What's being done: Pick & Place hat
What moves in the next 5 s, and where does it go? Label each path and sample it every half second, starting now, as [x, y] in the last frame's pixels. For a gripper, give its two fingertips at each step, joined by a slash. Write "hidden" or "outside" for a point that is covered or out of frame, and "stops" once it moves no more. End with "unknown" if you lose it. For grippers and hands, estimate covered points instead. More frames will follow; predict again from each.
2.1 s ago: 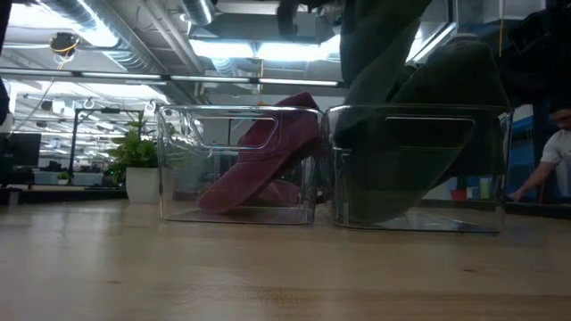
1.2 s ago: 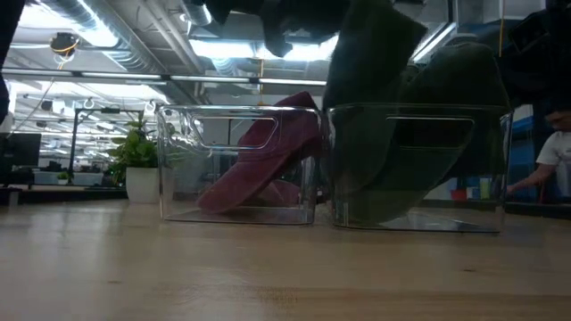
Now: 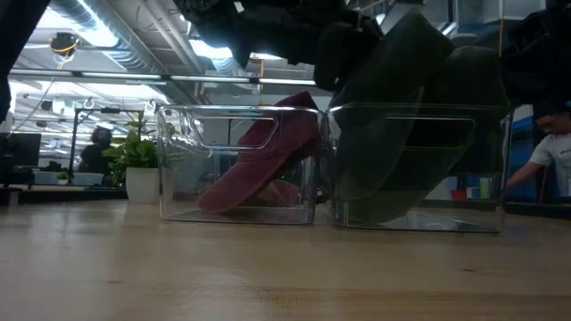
dark green cap: [384, 101] [382, 94] [382, 92] [383, 92] [383, 92] [383, 92] [383, 92] [383, 92] [386, 92] [392, 92] [397, 92]
maroon cap: [267, 155] [267, 155] [267, 155] [267, 155] [267, 155] [267, 155] [267, 155] [267, 155] [270, 154] [275, 153] [279, 152]
dark green cap: [430, 134] [430, 134] [430, 134] [430, 134] [430, 134] [430, 134] [430, 134] [430, 134] [434, 133] [442, 133] [448, 132]
clear plastic bin: [418, 167] [418, 167] [418, 167] [418, 167] [418, 167] [418, 167] [418, 167] [418, 167] [422, 167] [429, 167] [434, 168]
robot's left gripper: [427, 58]/[428, 60] [408, 22]/[412, 26] [351, 5]/[348, 4] [276, 61]/[271, 67] [258, 84]/[255, 89] [251, 100]/[251, 101] [245, 124]/[246, 126] [252, 163]/[252, 163] [246, 178]/[244, 178] [243, 191]/[241, 190] [241, 193]/[241, 193]

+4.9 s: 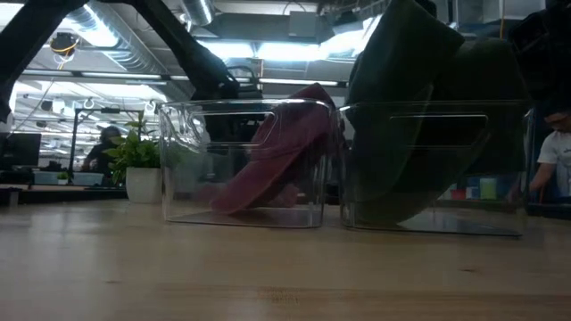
maroon cap: [246, 192] [242, 191] [239, 190] [235, 190] [234, 190] [233, 190] [229, 190] [227, 185] [233, 162] [245, 130] [259, 96]
robot's left gripper: [242, 193]/[241, 193] [240, 180]/[240, 180] [224, 162]/[224, 162] [228, 165]/[226, 162] [225, 158]/[213, 156] [219, 178]/[201, 180] [224, 186]/[209, 191] [216, 187]/[215, 188] [235, 148]/[235, 148] [253, 112]/[253, 112] [261, 77]/[261, 77]

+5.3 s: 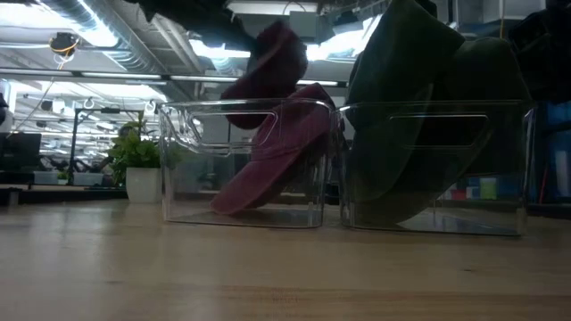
maroon cap: [267, 76] [280, 45] [274, 41] [282, 52] [299, 74] [285, 101] [269, 132] [240, 143] [230, 138] [231, 132] [231, 133]
maroon cap: [279, 152] [279, 152] [279, 152] [279, 152] [279, 152] [279, 152] [274, 158] [241, 161] [226, 160] stops
clear plastic bin: [245, 163] [245, 163] [245, 163] [245, 163] [245, 163] [245, 163] [241, 163] [200, 160] [182, 158] stops
robot's left gripper: [266, 52]/[266, 52] [278, 7]/[278, 7] outside [287, 14]/[287, 14] [303, 55]/[303, 55] [283, 80]/[283, 80] [263, 111]/[263, 111] [233, 142]/[232, 142] [236, 133]/[226, 136] [228, 67]/[216, 65] [205, 15]/[193, 4]

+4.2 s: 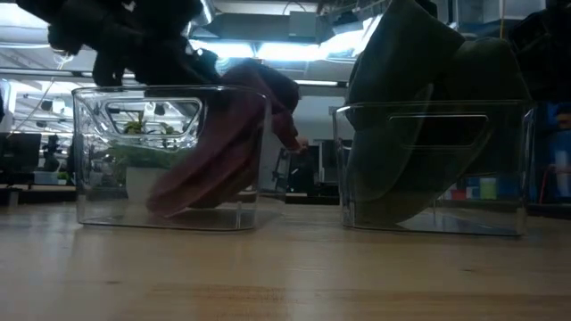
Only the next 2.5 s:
robot's left gripper: [241, 103]/[229, 106] [216, 53]/[204, 47] [192, 3]/outside outside outside [148, 32]/[136, 22]

